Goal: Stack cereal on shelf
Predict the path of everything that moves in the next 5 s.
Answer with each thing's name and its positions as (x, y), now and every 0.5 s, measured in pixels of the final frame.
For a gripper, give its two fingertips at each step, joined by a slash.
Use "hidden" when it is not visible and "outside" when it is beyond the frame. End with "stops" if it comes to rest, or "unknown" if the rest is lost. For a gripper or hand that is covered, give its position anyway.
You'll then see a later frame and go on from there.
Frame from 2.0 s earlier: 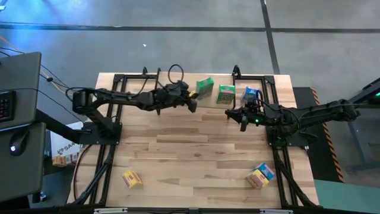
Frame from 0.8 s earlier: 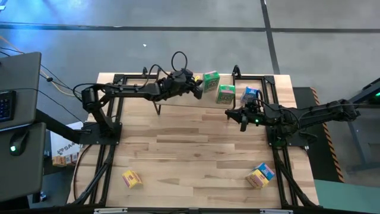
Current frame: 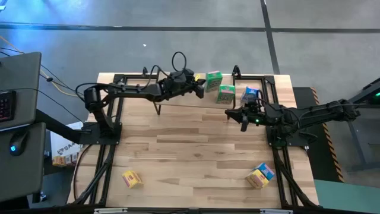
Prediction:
robot's left gripper: (205, 81)/(205, 81) (206, 83)/(206, 83) (210, 83)/(210, 83) (207, 81)/(207, 81) (206, 80)/(206, 80) (208, 82)/(208, 82) (210, 85)/(210, 85) (211, 88)/(211, 88) (209, 80)/(209, 80) (208, 78)/(208, 78) (212, 82)/(212, 82)
robot's right gripper: (225, 112)/(225, 112) (225, 113)/(225, 113) (231, 97)/(231, 97) (226, 69)/(226, 69) (222, 65)/(222, 65) (220, 70)/(220, 70) (225, 73)/(225, 73) (227, 73)/(227, 73) (228, 74)/(228, 74) (232, 75)/(232, 75) (246, 82)/(246, 82)

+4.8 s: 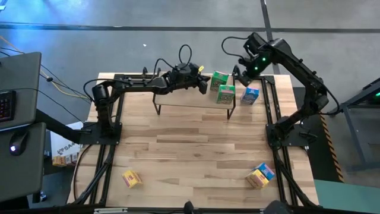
blue cereal box: (250, 96) (250, 96) (250, 96) (250, 96) (250, 96) (250, 96) (250, 96) (251, 95) (252, 93) (254, 58) (233, 74)
robot's left gripper: (210, 79)/(210, 79) (213, 84)/(213, 84) (199, 75)/(199, 75) (183, 74)/(183, 74) (184, 76)/(184, 76) (184, 76)/(184, 76) (184, 76)/(184, 76) (184, 76)/(184, 76) (184, 76)/(184, 76) (183, 73)/(183, 73) (178, 69)/(178, 69)
robot's right gripper: (243, 82)/(243, 82) (248, 80)/(248, 80) (251, 81)/(251, 81) (247, 91)/(253, 88) (250, 96)/(257, 87) (251, 99)/(256, 90) (251, 101)/(255, 93) (252, 99)/(254, 95) (256, 95)/(258, 92) (254, 65)/(258, 63) (220, 80)/(222, 77)

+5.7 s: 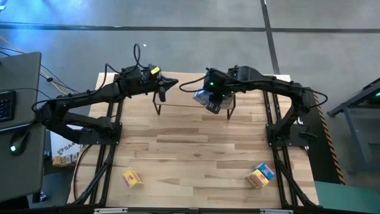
robot's left gripper: (179, 81)/(179, 81) (187, 92)/(187, 92) (192, 94)/(192, 94) (192, 96)/(192, 96) (189, 90)/(189, 90) (183, 80)/(183, 80) stops
robot's right gripper: (210, 99)/(212, 96) (210, 100)/(212, 96) (209, 100)/(211, 95) (206, 100)/(209, 93) (210, 101)/(213, 94) (213, 98)/(216, 91) (208, 111)/(208, 111) (209, 106)/(209, 106) (205, 103)/(205, 103) (207, 99)/(207, 99) (208, 95)/(208, 95)

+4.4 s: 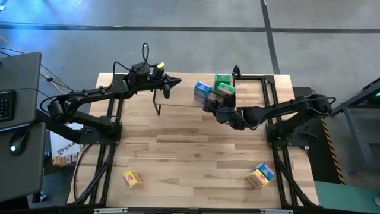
robot's left gripper: (181, 80)/(181, 80) (181, 80)/(181, 80) (181, 80)/(181, 80) (178, 99)/(178, 99) (192, 111)/(192, 111) (204, 106)/(204, 106) (202, 98)/(202, 98) (207, 98)/(207, 98) (204, 97)/(204, 97) (203, 94)/(203, 94) (204, 99)/(204, 99)
robot's right gripper: (206, 100)/(206, 100) (208, 96)/(208, 96) (207, 97)/(207, 97) (205, 107)/(205, 107) (217, 101)/(217, 101) (226, 95)/(226, 95) stops

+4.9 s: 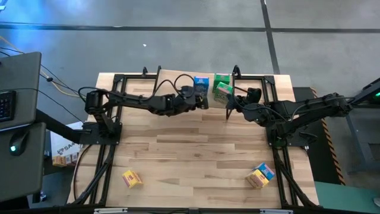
robot's left gripper: (205, 99)/(205, 99) (201, 93)/(201, 93) (202, 95)/(202, 95) (201, 94)/(201, 94) (200, 90)/(200, 90) (204, 93)/(204, 93) (204, 94)/(204, 94) (204, 106)/(204, 106) (204, 106)/(204, 106) (193, 106)/(193, 106) (180, 102)/(180, 102)
robot's right gripper: (227, 94)/(227, 94) (227, 94)/(227, 94) (228, 92)/(228, 92) (227, 92)/(227, 92) (227, 92)/(227, 92) (227, 92)/(227, 92) (228, 94)/(228, 94) (238, 108)/(238, 108) (241, 121)/(243, 120) (240, 131)/(245, 127) (258, 163)/(266, 157)

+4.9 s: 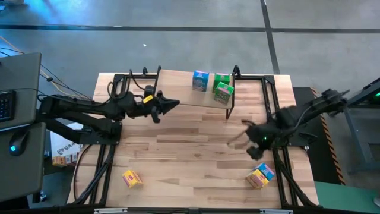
robot's right gripper: (253, 159)/(260, 153) (264, 171)/(273, 165) (264, 175)/(272, 167) (263, 174)/(271, 165) (263, 172)/(270, 164) (262, 173)/(270, 165) (261, 171)/(269, 162) (261, 171)/(269, 163) (261, 171)/(268, 163) (263, 172)/(269, 164) (265, 174)/(273, 167)

